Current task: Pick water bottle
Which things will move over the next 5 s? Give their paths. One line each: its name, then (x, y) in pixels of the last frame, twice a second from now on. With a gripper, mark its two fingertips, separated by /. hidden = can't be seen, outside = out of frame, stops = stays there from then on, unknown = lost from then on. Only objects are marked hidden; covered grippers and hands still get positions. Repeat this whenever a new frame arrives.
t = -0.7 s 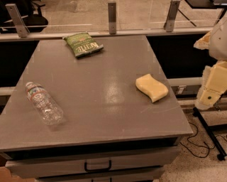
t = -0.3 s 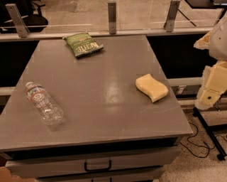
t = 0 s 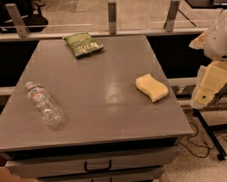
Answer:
clear plastic water bottle: (44, 104) (44, 104) (44, 104) (44, 104) (44, 104) (44, 104) (44, 104) (43, 103) (41, 102) (31, 101) (32, 100)
robot gripper: (196, 106)/(190, 45) (149, 103)/(143, 49) (121, 102)/(114, 51) (104, 102)/(97, 52) (92, 101)/(88, 53) (76, 100)/(76, 54) (61, 100)/(64, 54) (49, 102)/(57, 58) (38, 104)/(50, 62) (25, 103)/(41, 65) (20, 101)/(37, 63)

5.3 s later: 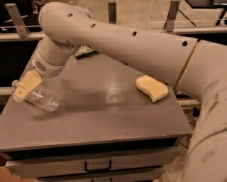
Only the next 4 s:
clear plastic water bottle: (38, 96) (39, 96) (36, 97) (36, 97) (38, 92) (52, 77) (68, 65) (84, 53) (89, 52)
robot gripper: (17, 99)/(35, 62) (6, 109)/(27, 71) (2, 114)/(22, 78) (17, 106)/(31, 86) (27, 97)/(36, 85) (42, 82)/(51, 71) (58, 70)/(66, 59) (75, 59)/(82, 47) (79, 58)/(86, 46)

